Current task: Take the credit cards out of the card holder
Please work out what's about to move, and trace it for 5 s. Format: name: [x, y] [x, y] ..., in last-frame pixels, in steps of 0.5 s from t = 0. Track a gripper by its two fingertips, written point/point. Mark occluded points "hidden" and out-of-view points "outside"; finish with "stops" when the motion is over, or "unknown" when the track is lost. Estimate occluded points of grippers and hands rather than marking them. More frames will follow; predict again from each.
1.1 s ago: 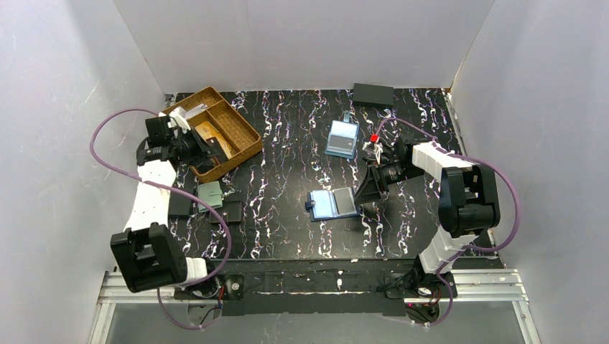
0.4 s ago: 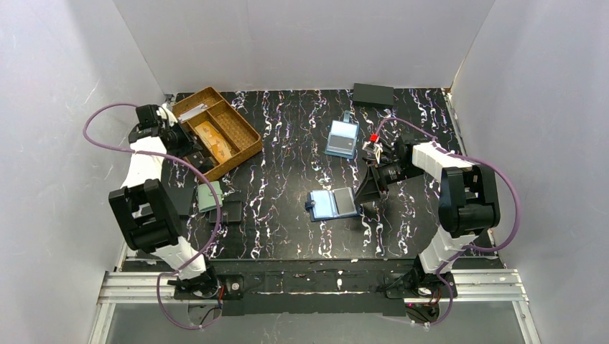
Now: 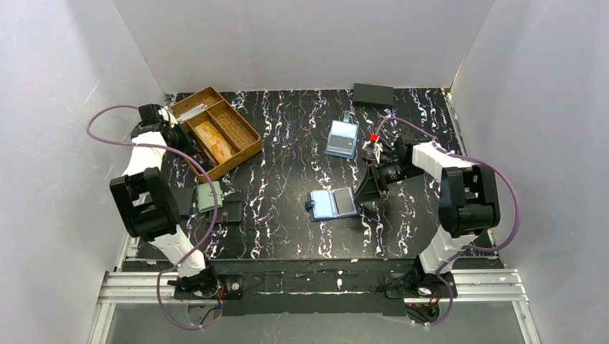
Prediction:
robot's left gripper: [198, 152]/[199, 151] [197, 152]/[199, 151] [183, 145]/[191, 139] [210, 166]/[222, 149] [281, 199]/[296, 196] [313, 210]/[330, 207] [326, 208]/[336, 205] [327, 210]/[336, 208] [329, 210]/[337, 208] [331, 208]/[336, 205] [332, 205]/[336, 203]
robot's right gripper: [354, 201]/[355, 195] [354, 201]/[355, 195] [354, 201]/[355, 195] [358, 201]/[361, 192] [363, 200]/[369, 190] [347, 197]/[355, 192] [343, 197]/[351, 197] stops

